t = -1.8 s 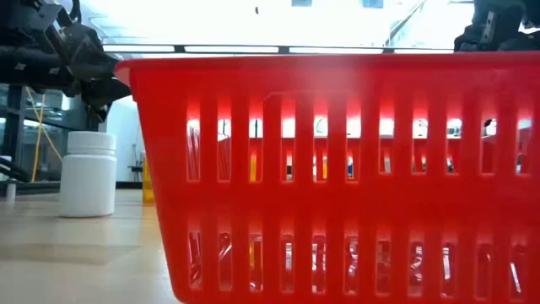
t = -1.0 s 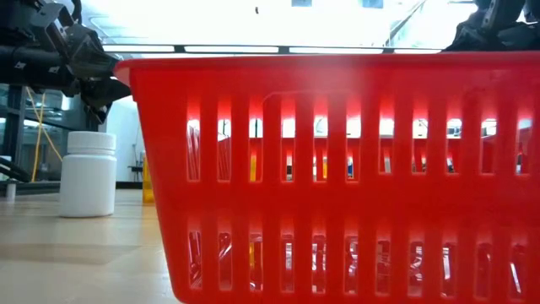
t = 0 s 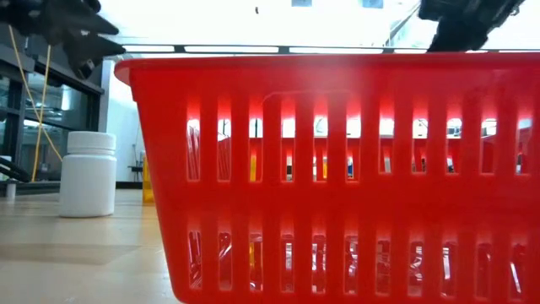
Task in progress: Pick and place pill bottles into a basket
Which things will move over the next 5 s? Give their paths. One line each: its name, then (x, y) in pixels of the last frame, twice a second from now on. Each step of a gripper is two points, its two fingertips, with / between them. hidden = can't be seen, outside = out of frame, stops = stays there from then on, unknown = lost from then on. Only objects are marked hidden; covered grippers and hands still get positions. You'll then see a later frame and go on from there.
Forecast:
robot's left gripper: (125, 53)/(117, 31) (121, 59)/(115, 36) (138, 80)/(134, 63) (148, 79)/(144, 63) stops
robot's right gripper: (407, 83)/(407, 83) (386, 98)/(386, 98) (380, 101)/(379, 104) (369, 122)/(372, 123) (343, 160)/(350, 161) (325, 151)/(334, 157) (321, 150)/(332, 157) (313, 148)/(329, 158) (316, 181)/(336, 188) (310, 186)/(330, 193) (316, 188)/(331, 193)

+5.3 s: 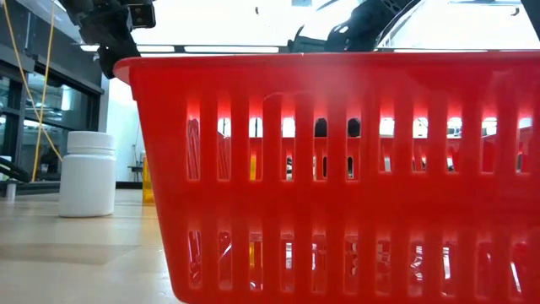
red plastic basket: (348, 174) (348, 174) (348, 174) (348, 174) (348, 174) (348, 174) (355, 177) (362, 179) (367, 180) (371, 180) (377, 181)
orange pill bottle: (327, 172) (321, 159) (323, 98) (334, 53) (378, 72) (422, 91) (441, 130) (454, 161) (448, 166) (449, 169) (454, 184)
robot's left gripper: (145, 80)/(141, 64) (145, 80)/(141, 64) (146, 81)/(143, 65) (152, 79)/(149, 65) (157, 74)/(155, 57) (152, 78)/(149, 62) stops
robot's right gripper: (318, 188)/(329, 192) (305, 166)/(315, 171) (290, 98)/(303, 109) (306, 55)/(327, 81) (409, 75)/(419, 115) (395, 121)/(412, 143) (402, 128)/(419, 147) (419, 174)/(434, 183) (421, 176)/(435, 183) (419, 176)/(435, 184) (414, 172)/(434, 184)

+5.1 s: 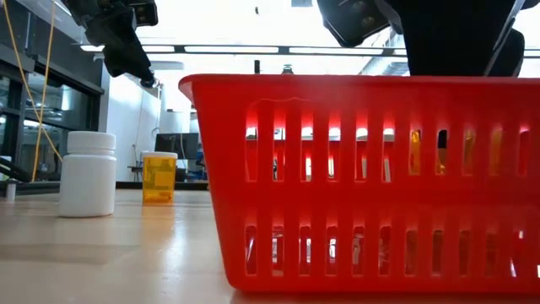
robot's left gripper: (151, 80)/(149, 65) (151, 80)/(149, 65) (151, 79)/(148, 63) (148, 81)/(145, 65) (143, 82)/(140, 66) (139, 84)/(134, 68) stops
robot's right gripper: (414, 172)/(434, 184) (416, 157)/(432, 175) (372, 91)/(389, 107) (337, 113)/(360, 121) (338, 126)/(367, 128) (346, 156)/(379, 158) (311, 150)/(352, 160) (304, 162)/(357, 169) (271, 157)/(326, 167) (334, 155)/(341, 169) (406, 160)/(376, 166)

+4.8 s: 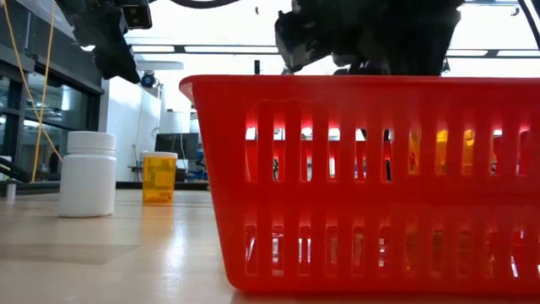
robot's left gripper: (138, 83)/(133, 66) (139, 82)/(134, 66) (160, 66)/(153, 50) (166, 62)/(159, 46) (177, 53)/(172, 37) (180, 56)/(176, 42) (180, 58)/(177, 45) (183, 71)/(181, 58) stops
robot's right gripper: (399, 159)/(372, 168) (448, 145)/(408, 161) (414, 160)/(371, 165) (382, 167)/(334, 166) (390, 164)/(335, 168) (399, 188)/(346, 189) (410, 195)/(355, 197) (373, 202)/(321, 201) (356, 202)/(307, 202) (356, 201)/(312, 203) (355, 214)/(317, 216)

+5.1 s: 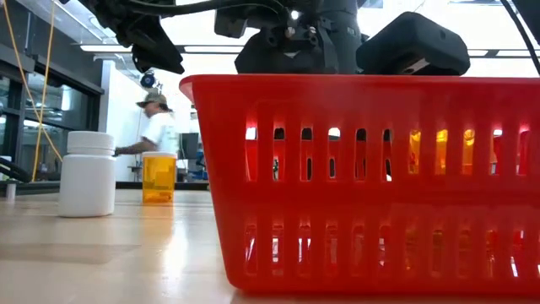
white pill bottle: hidden hidden (304, 162) (246, 84) (175, 10) (170, 0) hidden hidden hidden hidden (251, 24)
robot's left gripper: (183, 72)/(181, 59) (183, 72)/(181, 59) (182, 72)/(181, 59) (180, 72)/(178, 58) (184, 51)/(177, 31) (167, 10)/outside (158, 26)/(147, 3) (160, 18)/outside (156, 11)/outside (143, 8)/outside (135, 27)/(121, 4)
robot's right gripper: (356, 218)/(320, 220) (342, 220)/(321, 220) (289, 177)/(275, 179) (206, 72)/(205, 82) outside/(135, 3) outside outside outside outside outside (181, 8)/(223, 37)

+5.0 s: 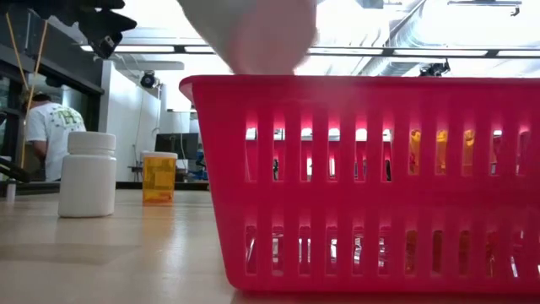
red plastic basket: (378, 181) (378, 181) (378, 181) (379, 160) (382, 154) stops
orange pill bottle: (456, 187) (456, 187) (456, 187) (442, 192) (443, 194) (444, 194) (440, 194) stops
white pill bottle: (251, 24) (302, 61) (275, 93) (362, 107) (393, 123) (397, 164) (420, 212) (410, 217) (354, 213) stops
robot's left gripper: (135, 27)/(121, 4) (134, 27)/(120, 3) (134, 27)/(120, 3) (134, 27)/(120, 3) (134, 27)/(120, 3) (134, 26)/(120, 3) (134, 26)/(120, 3) (137, 18)/outside (137, 13)/outside (139, 17)/outside (142, 20)/outside
robot's right gripper: (181, 8)/(223, 37) (221, 71)/(259, 88) (194, 85)/(240, 104) (198, 94)/(255, 120) (197, 102)/(262, 130) (186, 87)/(276, 132) outside/(262, 68) outside/(221, 22) (210, 67)/(246, 98) (259, 97)/(266, 116) (252, 100)/(254, 122)

